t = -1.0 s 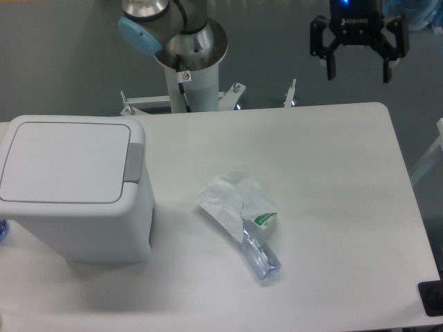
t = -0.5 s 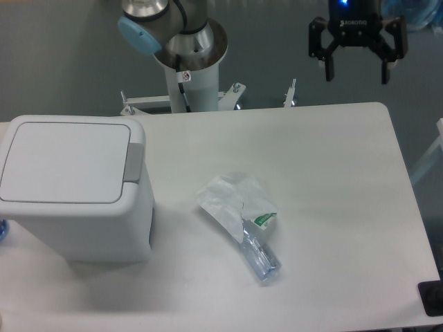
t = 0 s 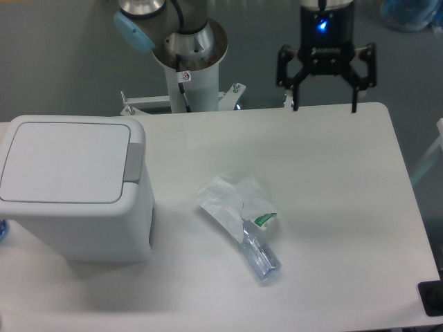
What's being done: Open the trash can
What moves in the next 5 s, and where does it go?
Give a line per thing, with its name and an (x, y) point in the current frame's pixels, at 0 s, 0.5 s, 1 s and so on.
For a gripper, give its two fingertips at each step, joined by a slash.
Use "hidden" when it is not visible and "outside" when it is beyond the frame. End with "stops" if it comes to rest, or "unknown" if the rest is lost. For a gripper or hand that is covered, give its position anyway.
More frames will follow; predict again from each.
gripper: (350, 113)/(296, 112) (308, 136)/(256, 138) (254, 167)/(204, 168) (224, 167)/(175, 163) (209, 169)/(160, 164) (201, 172)/(152, 166) (198, 175)/(149, 169) (194, 179)/(145, 173) (194, 179)/(145, 173) (185, 174)/(135, 165) (186, 177)/(136, 168)

